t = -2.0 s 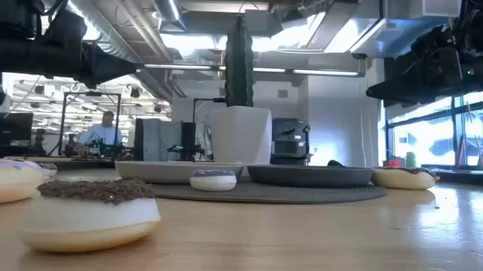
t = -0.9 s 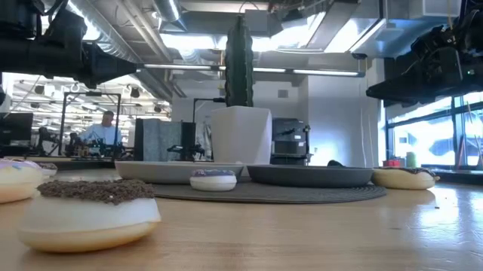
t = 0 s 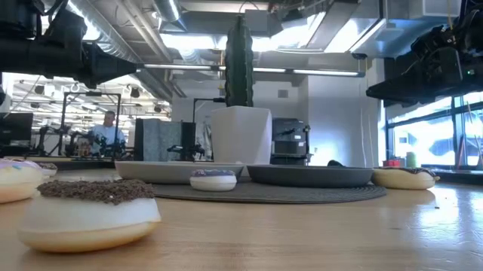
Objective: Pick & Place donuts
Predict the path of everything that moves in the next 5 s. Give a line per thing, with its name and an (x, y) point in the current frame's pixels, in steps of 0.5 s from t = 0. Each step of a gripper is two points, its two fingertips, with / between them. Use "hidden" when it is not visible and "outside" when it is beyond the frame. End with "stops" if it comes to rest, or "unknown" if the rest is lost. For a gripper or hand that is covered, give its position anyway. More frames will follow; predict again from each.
chocolate glazed donut: (404, 178) (404, 178) (404, 178) (404, 178) (404, 178) (404, 178) (404, 178) (387, 159) (347, 119) (322, 117) (314, 151)
dark gray plate: (310, 175) (310, 175) (310, 175) (310, 175) (310, 175) (310, 175) (310, 175) (298, 170) (281, 167) (286, 175) (289, 175)
white plate: (180, 172) (180, 172) (180, 172) (180, 172) (180, 172) (180, 172) (180, 172) (171, 172) (158, 172) stops
robot's right gripper: (367, 92)/(365, 95) (367, 92)/(365, 95) (367, 92)/(365, 95) (368, 90)/(366, 96) (368, 82)/(366, 97) (387, 130)/(391, 140) (395, 172)/(402, 176) (383, 167)/(386, 169) (343, 109)/(345, 110) (305, 129)/(307, 130) (301, 164)/(303, 165)

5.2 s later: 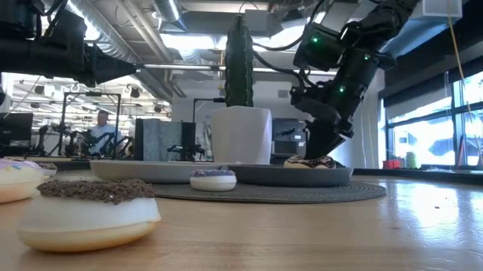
small brown-topped donut: (41, 172) (41, 172) (41, 172) (41, 172) (41, 172) (41, 172) (41, 172) (41, 172) (41, 172) (55, 155) (93, 144)
robot's left gripper: (135, 71)/(135, 69) (135, 71)/(135, 69) (135, 70)/(136, 68) (135, 70)/(136, 67) (134, 82)/(136, 72) (132, 69)/(134, 59) (94, 125)/(93, 123) (47, 153)/(42, 155) (42, 164)/(38, 167) (34, 163)/(33, 163) (122, 130)/(122, 130)
robot's right gripper: (307, 166)/(309, 167) (312, 166)/(317, 166) (346, 129)/(351, 131) (367, 104)/(371, 113) (372, 122)/(374, 131) (369, 118)/(370, 127) stops

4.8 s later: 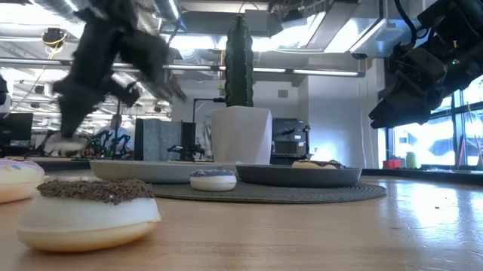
small brown-topped donut: (66, 142) (134, 145) (145, 162) (144, 168) hidden hidden hidden hidden hidden hidden hidden
pink frosted donut: (9, 181) (9, 181) (9, 181) (9, 181) (9, 181) (9, 181) (9, 181) (9, 181) (9, 181) (12, 174) (65, 138)
robot's left gripper: (69, 138)/(68, 138) (145, 136)/(145, 136) (145, 162)/(145, 163) (146, 159)/(146, 161) (146, 121)/(143, 122) (97, 108)/(80, 102) (37, 152)/(6, 151) (38, 167)/outside (38, 168)/outside (24, 168)/(8, 168) (97, 108)/(95, 107)

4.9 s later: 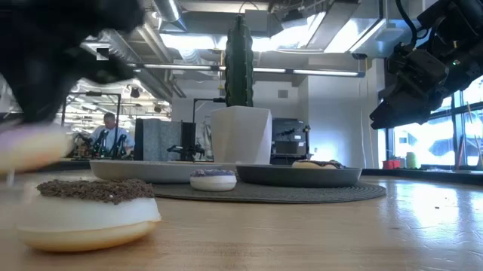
pink frosted donut: (26, 148) (223, 99) (270, 142) (269, 157) (267, 162) (265, 166) stops
robot's left gripper: (47, 130)/(44, 130) (248, 66)/(248, 65) (266, 137)/(266, 137) (261, 150)/(262, 150) (256, 149)/(262, 148) (253, 147)/(264, 146) (234, 85)/(240, 82) (199, 90)/(204, 86) stops
robot's right gripper: (369, 119)/(371, 127) (369, 119)/(370, 127) (369, 118)/(370, 126) (369, 118)/(370, 126) (369, 118)/(370, 126) (369, 117)/(370, 125) (407, 76)/(388, 88) outside outside outside outside

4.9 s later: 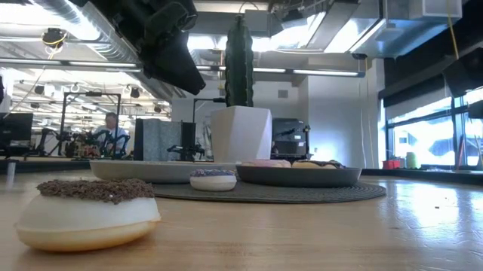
white drizzled donut: hidden (344, 110) (320, 132) (305, 155) (307, 159) (307, 159) (303, 161) (300, 163) stops
robot's left gripper: (198, 92)/(203, 88) (198, 92)/(202, 88) (198, 92)/(202, 88) (198, 92)/(202, 88) (199, 92)/(203, 87) (201, 90)/(205, 85) (200, 89)/(203, 82) (201, 91)/(204, 83) (210, 117)/(209, 109) (227, 150)/(222, 147) (221, 164)/(219, 165)
robot's right gripper: outside (420, 128)/(415, 129) (305, 124)/(305, 125) (305, 162)/(305, 161) (306, 163)/(304, 161) (302, 141)/(301, 139) (297, 155)/(296, 154) (290, 138)/(289, 138) (303, 121)/(300, 124) (339, 96)/(339, 101) (341, 102)/(341, 107)

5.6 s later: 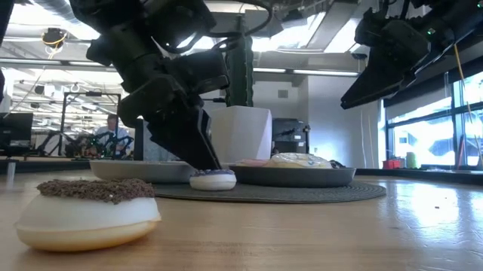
small blue sprinkled donut: (213, 180) (220, 160) (205, 156) (185, 155) (175, 158) (172, 164) (171, 167) stops
robot's left gripper: (219, 175)/(217, 177) (218, 172)/(218, 172) (190, 108)/(189, 108) (174, 149)/(174, 149) (173, 158)/(173, 158) (173, 158)/(174, 158) (172, 165)/(175, 165) (172, 157)/(176, 157) (151, 114)/(148, 105) outside outside

